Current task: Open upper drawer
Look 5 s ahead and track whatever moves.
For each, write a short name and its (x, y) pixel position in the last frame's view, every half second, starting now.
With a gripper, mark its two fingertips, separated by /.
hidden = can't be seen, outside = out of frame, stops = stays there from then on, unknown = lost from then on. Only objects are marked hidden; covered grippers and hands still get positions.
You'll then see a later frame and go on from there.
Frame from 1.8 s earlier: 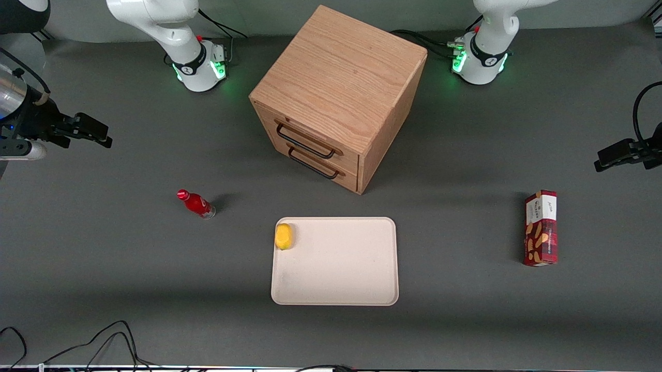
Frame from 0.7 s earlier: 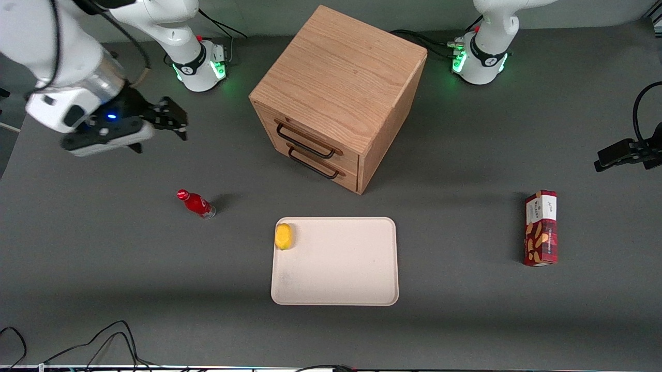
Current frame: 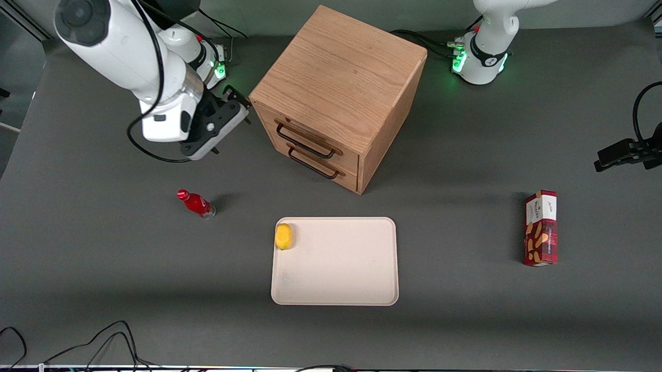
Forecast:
gripper: (219, 149)/(248, 122) (251, 158)/(271, 126) (276, 160)/(293, 129) (281, 163)/(298, 133) (285, 161)/(301, 132) (286, 162)/(302, 133) (287, 164)/(303, 135) (287, 167)/(304, 138) (289, 171)/(306, 143) stops

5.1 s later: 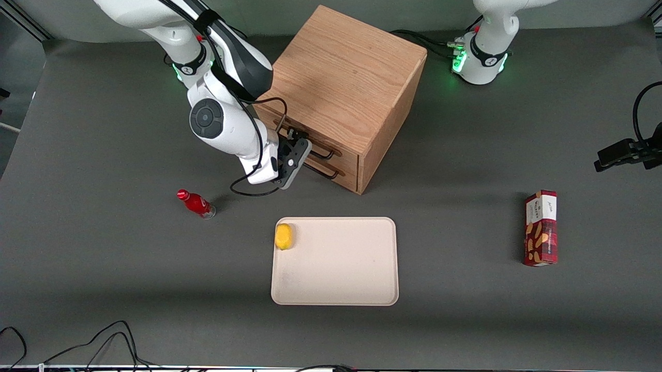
upper wooden drawer with black handle: (327, 106) (323, 113) (317, 122) (311, 132) (307, 137) (303, 144) (299, 151) (295, 156) (292, 162) (288, 167) (285, 172)
gripper: (291, 176)/(307, 148) (285, 187)/(302, 160) (280, 196)/(298, 169) (270, 203)/(289, 177) (264, 209)/(284, 182) (258, 218)/(278, 191) (252, 224)/(273, 197) (248, 230)/(269, 203) (248, 234)/(268, 207) (238, 241)/(259, 215) (234, 246)/(255, 220)

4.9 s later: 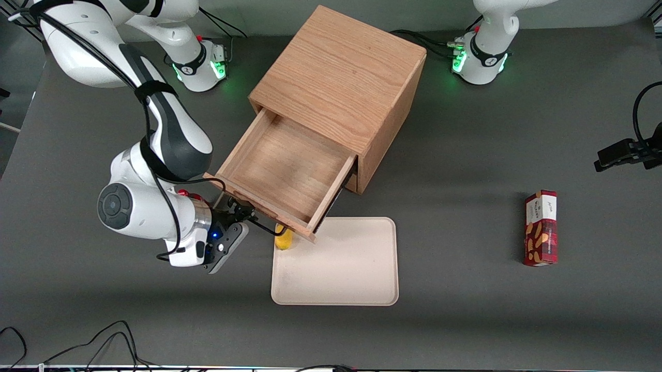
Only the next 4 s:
gripper: (234, 246)/(255, 219) (233, 251)/(254, 225) (230, 254)/(251, 227) (221, 252)/(242, 224) (189, 237)/(214, 207) (130, 185)/(163, 157) (76, 122)/(118, 109) (82, 105)/(120, 101) (87, 111)/(124, 106)

